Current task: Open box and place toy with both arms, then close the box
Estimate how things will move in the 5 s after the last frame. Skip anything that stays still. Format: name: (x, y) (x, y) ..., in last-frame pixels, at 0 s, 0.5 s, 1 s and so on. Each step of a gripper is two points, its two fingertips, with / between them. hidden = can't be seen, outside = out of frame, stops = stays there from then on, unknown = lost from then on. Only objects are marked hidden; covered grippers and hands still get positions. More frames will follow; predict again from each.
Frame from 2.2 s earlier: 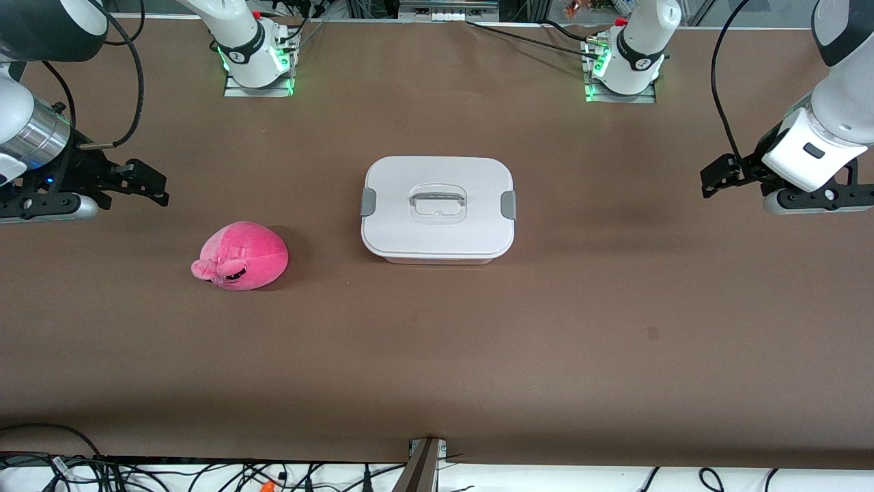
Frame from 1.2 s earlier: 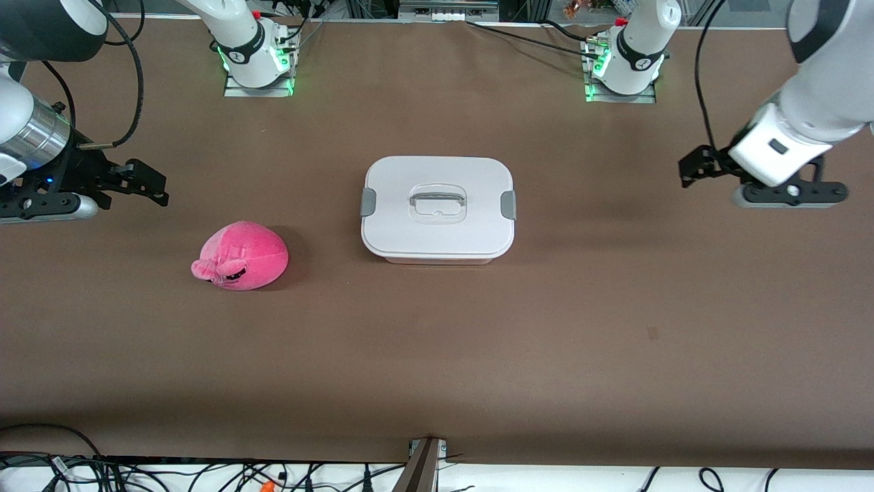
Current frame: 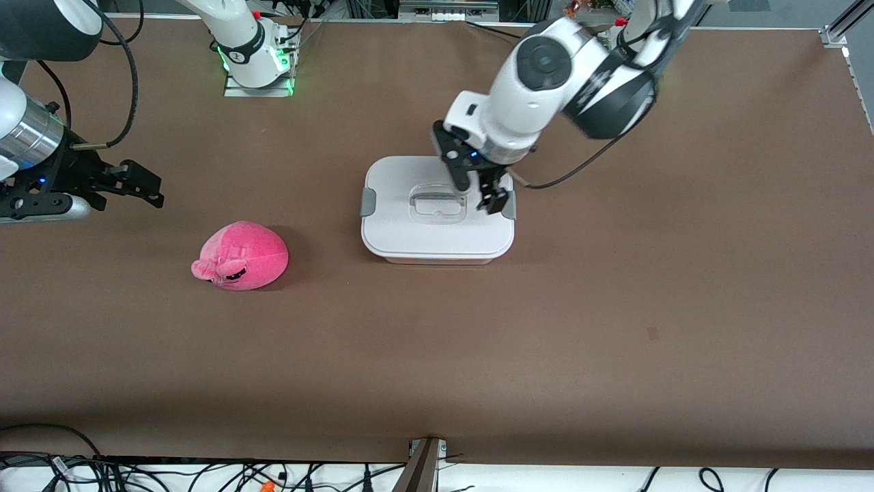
white box lid with handle: (438, 206) (438, 206) (438, 206) (438, 206) (438, 206) (451, 199) (509, 196) (614, 213) (708, 229) (729, 237) (734, 238)
pink plush toy: (242, 256) (242, 256) (242, 256) (242, 256) (242, 256) (242, 256) (251, 252) (271, 244) (298, 229) (367, 186) (397, 182)
robot's left gripper: (467, 166)/(484, 206) (449, 192)/(462, 230) (445, 186)/(456, 222) (436, 181)/(442, 204) (439, 191)/(440, 194) (441, 187)/(442, 189) (483, 161)/(484, 164) (584, 169)/(585, 172) (720, 221)/(721, 224) (745, 227)/(746, 230) (747, 228)/(748, 231)
robot's right gripper: (107, 205)/(159, 203) (117, 225)/(169, 224) (145, 243)/(193, 241) (170, 240)/(214, 238) (195, 243)/(233, 242) (200, 248)/(236, 246) (216, 251)/(236, 249) (224, 254)/(230, 253) (283, 225)/(286, 223) (373, 160)/(375, 158) (404, 175)/(406, 172)

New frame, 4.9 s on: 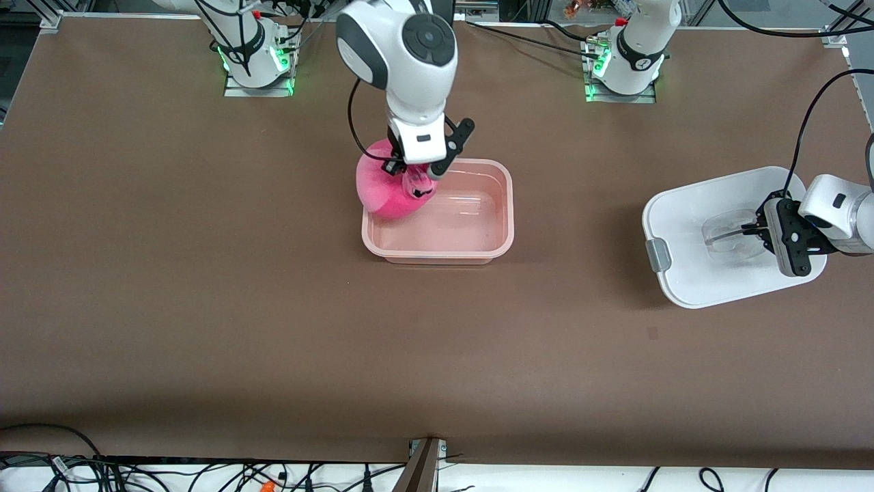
white box lid with handle: (735, 238) (733, 238) (733, 238) (733, 238) (733, 238) (733, 238) (733, 238) (732, 238) (731, 238) (670, 228) (578, 206)
pink plush toy: (395, 180) (409, 192) (414, 206) (418, 220) (431, 220) stops
robot's left gripper: (748, 228)/(749, 231) (746, 228)/(747, 231) (746, 228)/(747, 231) (746, 228)/(747, 231) (746, 228)/(747, 232) (746, 229)/(747, 232) (746, 229)/(747, 232) (746, 229)/(747, 232) (744, 229)/(744, 232) (688, 222)/(688, 226) (596, 192)/(596, 195)
robot's right gripper: (400, 170)/(402, 167) (414, 198)/(416, 195) (419, 210)/(420, 207) (422, 219)/(424, 216) (437, 224)/(454, 206) (375, 252)/(414, 229) (219, 239)/(275, 228) (160, 201)/(214, 195) (105, 171)/(159, 167) (84, 157)/(142, 154) (67, 153)/(128, 151)

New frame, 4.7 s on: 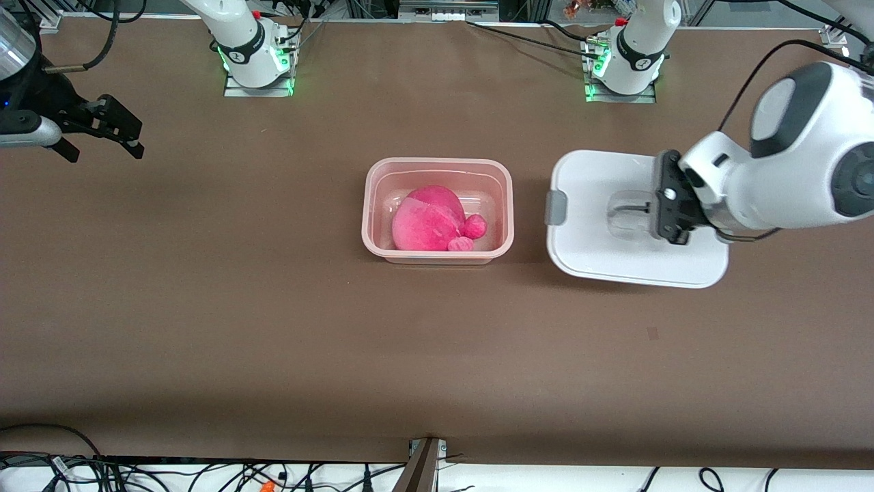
white box lid with handle: (638, 219) (541, 198) (506, 201) (476, 206) (445, 210) (440, 208) stops
robot's left gripper: (653, 208)/(653, 212) (551, 182)/(551, 185) (479, 179)/(479, 183) (452, 197)/(452, 200) (447, 194)/(447, 197) (446, 194)/(446, 197) (441, 189)/(441, 192) stops

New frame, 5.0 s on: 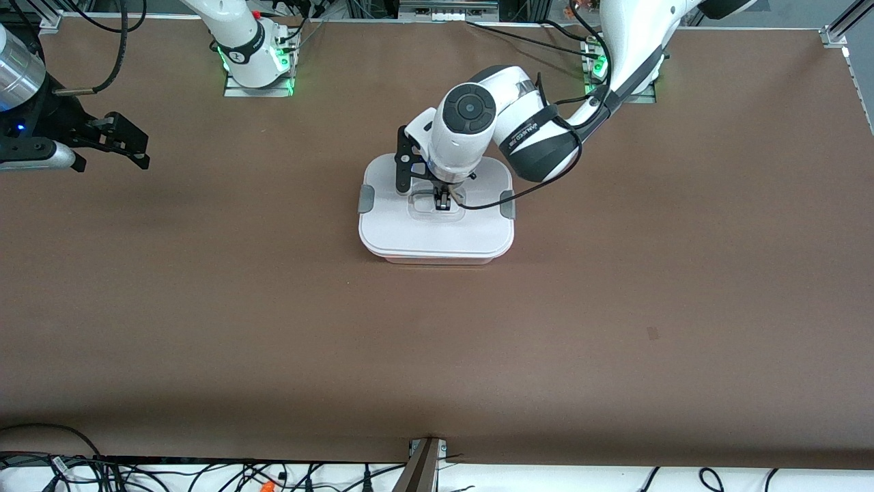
robot's left gripper: (439, 191)/(439, 193) (439, 192)/(439, 195) (439, 190)/(440, 192) (440, 190)/(440, 193) (440, 192)/(440, 194) (440, 192)/(440, 195) (440, 189)/(442, 199) (442, 175)/(447, 212) (481, 166)/(496, 207) (559, 184)/(589, 223) (633, 191)/(676, 224)

